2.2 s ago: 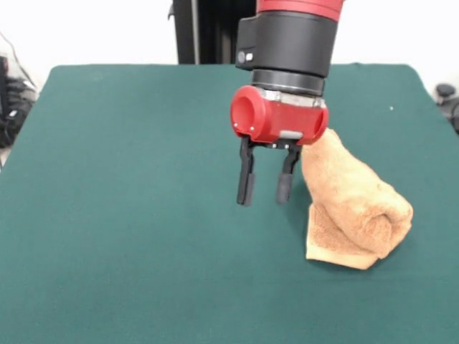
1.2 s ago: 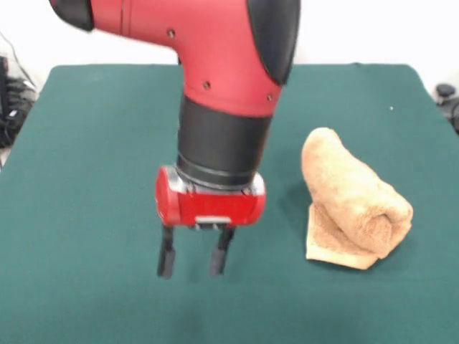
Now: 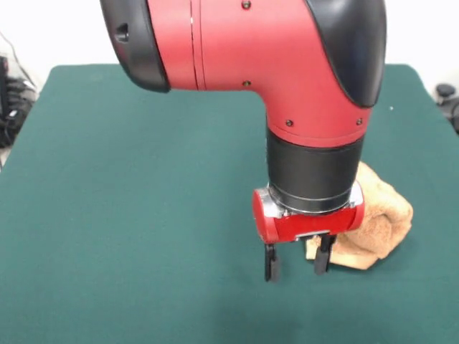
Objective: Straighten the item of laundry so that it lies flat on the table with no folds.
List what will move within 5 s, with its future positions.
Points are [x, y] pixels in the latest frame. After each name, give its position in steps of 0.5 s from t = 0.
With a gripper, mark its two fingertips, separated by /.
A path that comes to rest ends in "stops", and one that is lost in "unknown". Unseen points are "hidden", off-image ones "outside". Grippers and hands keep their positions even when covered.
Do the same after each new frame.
gripper: [318, 275]/[282, 280] [315, 260]/[281, 265] [310, 277]/[277, 281] [312, 273]/[280, 278] [320, 248]/[289, 253] [341, 244]/[309, 249] [342, 245]/[310, 250] [338, 248]/[305, 253] [335, 251]/[303, 256] [329, 253]/[298, 257] [328, 248]/[297, 252]

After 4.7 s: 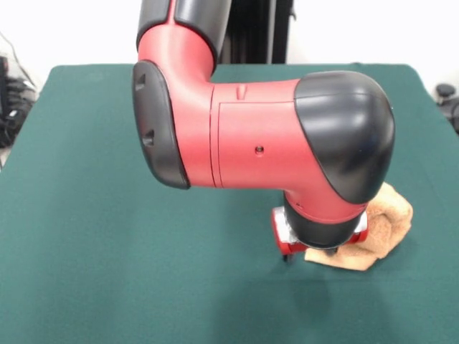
gripper: [330, 253]/[298, 257] [328, 248]/[298, 252] [328, 249]/[298, 253] [328, 253]/[302, 256] [311, 258]/[311, 258] [311, 258]/[311, 258] [304, 258]/[304, 258] [225, 252]/[225, 252] [145, 233]/[145, 233] [174, 256]/[174, 256] [200, 286]/[200, 286]

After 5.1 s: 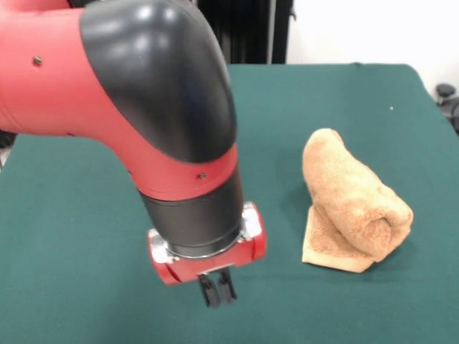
gripper: [224, 301]/[224, 301] [286, 295]/[251, 307] [299, 294]/[263, 306] [306, 275]/[272, 288] [325, 234]/[294, 248] [320, 236]/[291, 249] [318, 244]/[289, 257] [322, 254]/[292, 266] [334, 266]/[303, 279] [331, 262]/[301, 275] [339, 253]/[310, 266]

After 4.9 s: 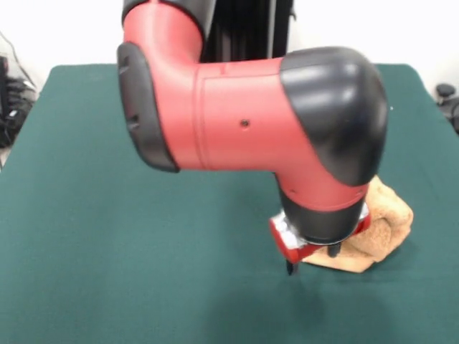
gripper: [333, 253]/[304, 266] [361, 258]/[331, 271] [354, 262]/[324, 274] [342, 262]/[311, 272] [333, 265]/[302, 275] [325, 268]/[295, 277] [320, 255]/[290, 263] [319, 252]/[291, 260] [320, 252]/[291, 260] [329, 263]/[298, 270] [343, 261]/[310, 267]

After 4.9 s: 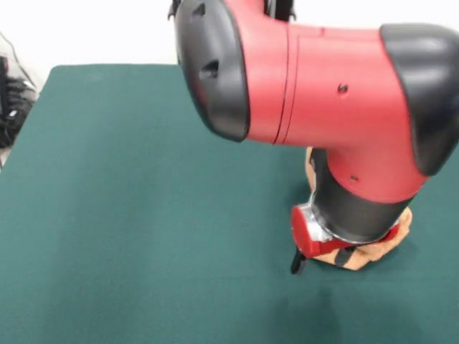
gripper: [340, 262]/[308, 268] [345, 259]/[311, 265] [342, 255]/[309, 261] [329, 234]/[297, 239] [321, 231]/[289, 236] [329, 243]/[298, 248] [313, 254]/[283, 259] [310, 252]/[280, 257] [311, 255]/[281, 259] [314, 258]/[284, 263] [318, 257]/[287, 261]

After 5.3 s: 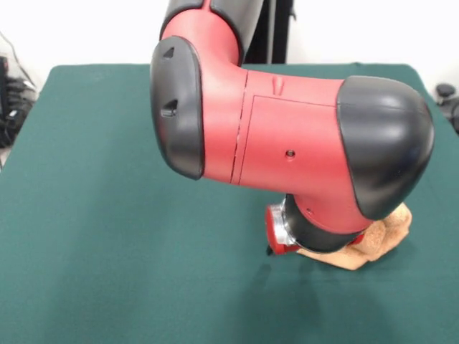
orange towel: [351, 206] [351, 206] [351, 205] [351, 200] [351, 193] [350, 193] [345, 196] [340, 198] [340, 198] [339, 199] [336, 203]
gripper: [311, 245]/[280, 248] [312, 241]/[281, 244] [336, 255]/[304, 260] [315, 240]/[285, 243] [293, 221]/[264, 221] [297, 229]/[268, 230] [294, 233]/[271, 234] [280, 235]/[280, 235] [280, 235]/[280, 235] [282, 242]/[282, 242] [267, 279]/[267, 279]

